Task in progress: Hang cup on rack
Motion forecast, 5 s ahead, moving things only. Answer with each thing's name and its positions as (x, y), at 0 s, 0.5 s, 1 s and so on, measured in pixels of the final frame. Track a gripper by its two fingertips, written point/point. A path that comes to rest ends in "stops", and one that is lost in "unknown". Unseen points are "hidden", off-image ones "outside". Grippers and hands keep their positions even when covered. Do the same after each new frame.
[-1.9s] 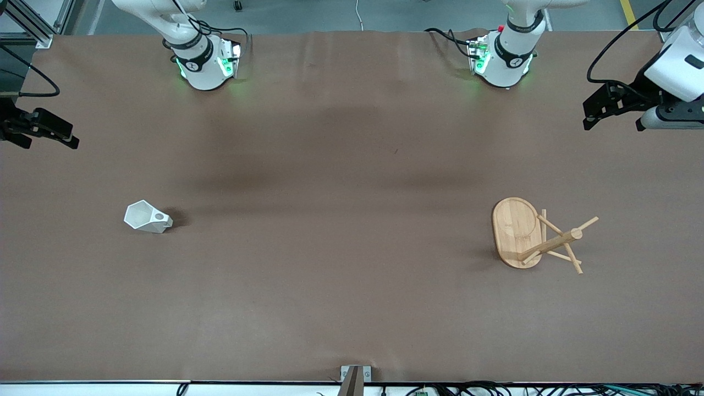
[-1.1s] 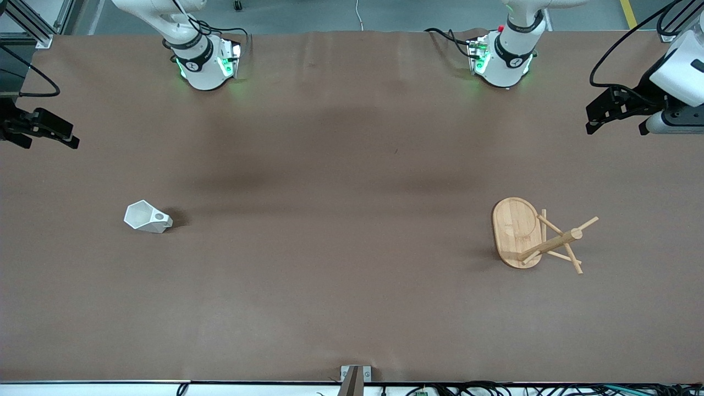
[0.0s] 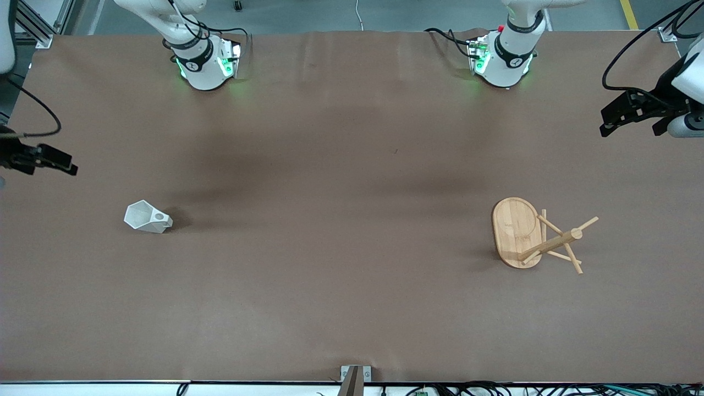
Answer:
white faceted cup: (147, 217) (147, 217) (147, 217) (147, 217) (147, 217) (151, 215) (179, 203) (207, 191) (239, 178) (300, 156) (347, 136)
robot's left gripper: (603, 133)/(651, 132) (607, 123)/(655, 122) (598, 128)/(646, 128) (598, 133)/(647, 133) (597, 136)/(646, 137) (590, 132)/(640, 133) (588, 131)/(637, 133) (580, 131)/(629, 134) (512, 125)/(557, 137) (438, 102)/(475, 128) (397, 86)/(422, 121)
robot's right gripper: (34, 170)/(73, 170) (66, 194)/(101, 195) (92, 209)/(123, 209) (104, 216)/(133, 216) (117, 215)/(142, 215) (130, 217)/(133, 217) (117, 215)/(118, 214) (153, 198)/(154, 198) (220, 184)/(222, 184) (284, 164)/(285, 163) (333, 147)/(334, 146)

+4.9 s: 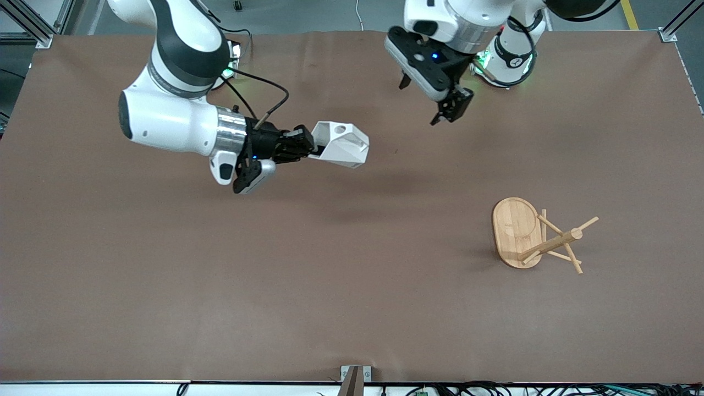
white faceted cup: (340, 144) (366, 115) (368, 104) (371, 94) (372, 94) (403, 121) (444, 156) (473, 178) (495, 194) (501, 197) (505, 203)
robot's left gripper: (404, 87)/(433, 120) (391, 89)/(404, 125) (386, 84)/(397, 121) (383, 79)/(392, 115) (384, 85)/(390, 113) (399, 96)/(411, 123) (443, 134)/(466, 155) (481, 164)/(506, 179) (481, 171)/(505, 181) (488, 176)/(511, 186) (502, 182)/(525, 193)
robot's right gripper: (325, 152)/(326, 151) (352, 124)/(353, 123) (357, 109)/(358, 108) (361, 103)/(361, 103) (361, 105)/(361, 104) (352, 120)/(362, 109) (243, 155)/(267, 136) (115, 153)/(154, 141) (55, 142)/(100, 135) (43, 145)/(90, 143) (40, 149)/(85, 147)

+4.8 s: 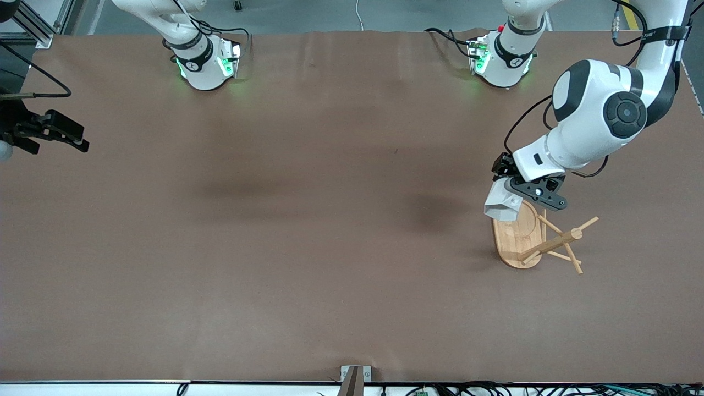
white faceted cup: (504, 199) (507, 207) (511, 214) (516, 218) (522, 221) (526, 224) (530, 231) (533, 235) (539, 238) stops
robot's left gripper: (496, 178)/(519, 189) (506, 185)/(528, 199) (504, 192)/(526, 206) (509, 196)/(530, 211) (516, 198)/(538, 212) (518, 203)/(540, 216) (521, 209)/(542, 223) (524, 211)/(549, 228) (535, 208)/(567, 224) (556, 191)/(596, 202) (572, 176)/(616, 184)

